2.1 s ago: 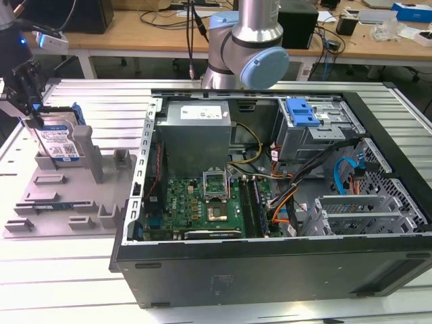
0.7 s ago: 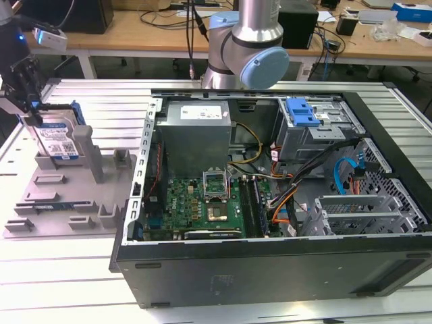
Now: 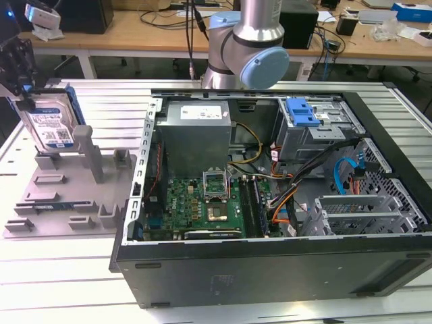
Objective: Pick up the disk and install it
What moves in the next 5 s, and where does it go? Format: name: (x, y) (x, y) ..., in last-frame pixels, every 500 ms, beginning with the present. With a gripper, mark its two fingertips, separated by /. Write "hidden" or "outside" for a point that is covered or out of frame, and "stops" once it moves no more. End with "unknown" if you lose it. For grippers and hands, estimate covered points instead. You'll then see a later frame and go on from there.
hard disk in blue caddy: (51, 122) (48, 114) (45, 107) (42, 100) (40, 93) (37, 86) (33, 74) (29, 62) (25, 51) (22, 43) (22, 43)
gripper: (32, 106)/(26, 114) (28, 99)/(22, 107) (24, 90)/(18, 99) (20, 83)/(14, 91) (16, 73)/(9, 81) (11, 63)/(3, 71) (5, 51)/outside outside outside outside outside

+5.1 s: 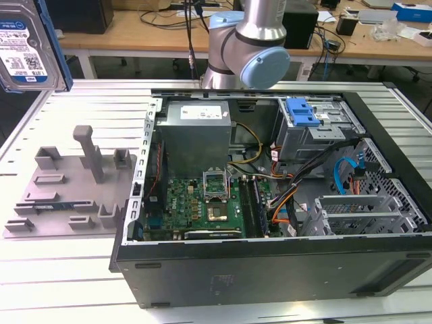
hard disk in blue caddy: (22, 43) (35, 45) (48, 48) (60, 50) (74, 53) (91, 57) (106, 61) (120, 64) (134, 68) (151, 73) (171, 78)
gripper: outside outside (9, 24)/(0, 31) (31, 27)/(23, 34) (49, 29)/(43, 37) (67, 32)/(61, 40) (82, 35)/(77, 43) (96, 38)/(91, 47) (112, 42)/(108, 51) (131, 47)/(128, 57) (149, 52)/(147, 62)

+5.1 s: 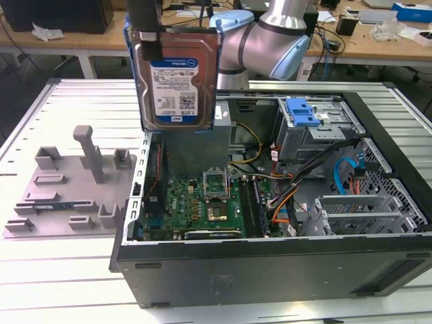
hard disk in blue caddy: (175, 80) (189, 84) (205, 89) (223, 96) (240, 102) (258, 107) (275, 112) (279, 113) (279, 113) (279, 113) (282, 118)
gripper: (151, 53)/(149, 63) (166, 57)/(165, 68) (180, 61)/(179, 72) (196, 67)/(197, 79) (218, 74)/(220, 86) (238, 80)/(242, 92) (251, 83)/(256, 96) (253, 83)/(257, 97) stops

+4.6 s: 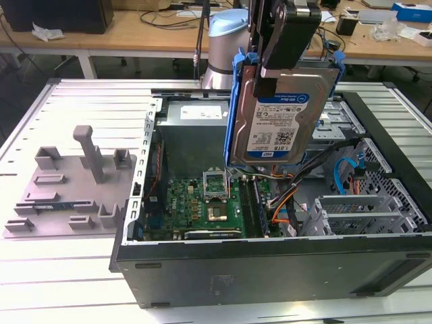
hard disk in blue caddy: (279, 113) (282, 119) (286, 124) (296, 128) (308, 132) (317, 135) (328, 139) (341, 140) (356, 141) (370, 142) (378, 143)
gripper: (253, 84)/(257, 97) (255, 87)/(259, 101) (259, 93)/(264, 108) (272, 97)/(277, 112) (282, 99)/(289, 115) (292, 105)/(299, 121) (303, 107)/(310, 123) (316, 108)/(324, 124) (333, 109)/(343, 126) (349, 110)/(360, 127) (360, 112)/(372, 128)

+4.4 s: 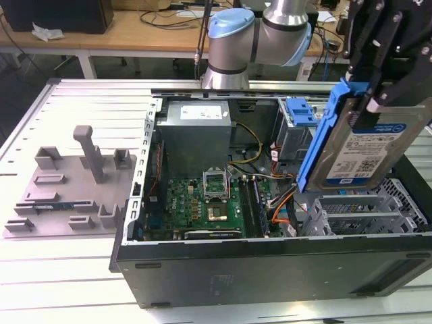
hard disk in blue caddy: (369, 142) (376, 143) (384, 144) (392, 145) (399, 146) (401, 147) (402, 148) stops
gripper: (347, 110)/(357, 127) (358, 112)/(369, 128) (369, 113)/(381, 130) (381, 114)/(394, 131) (381, 114)/(394, 131) (380, 115)/(393, 132) (380, 117)/(393, 133) stops

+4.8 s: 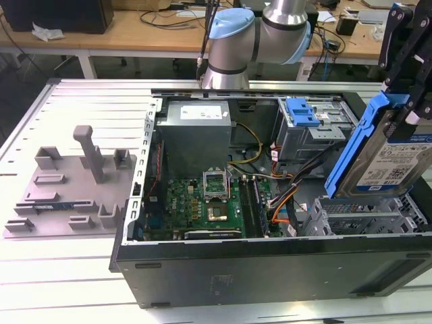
hard disk in blue caddy: (402, 151) (401, 152) (400, 154) (399, 155) (398, 157) (398, 159) (397, 160) (396, 162) (395, 164) (394, 166) (393, 168)
gripper: (380, 120)/(393, 136) (380, 120)/(392, 136) (379, 122)/(391, 139) (378, 124)/(390, 141) (377, 126)/(389, 143) (377, 128)/(389, 145) (377, 131)/(388, 148) (376, 132)/(388, 149) (376, 134)/(387, 150) (374, 136)/(386, 152) (374, 137)/(385, 154)

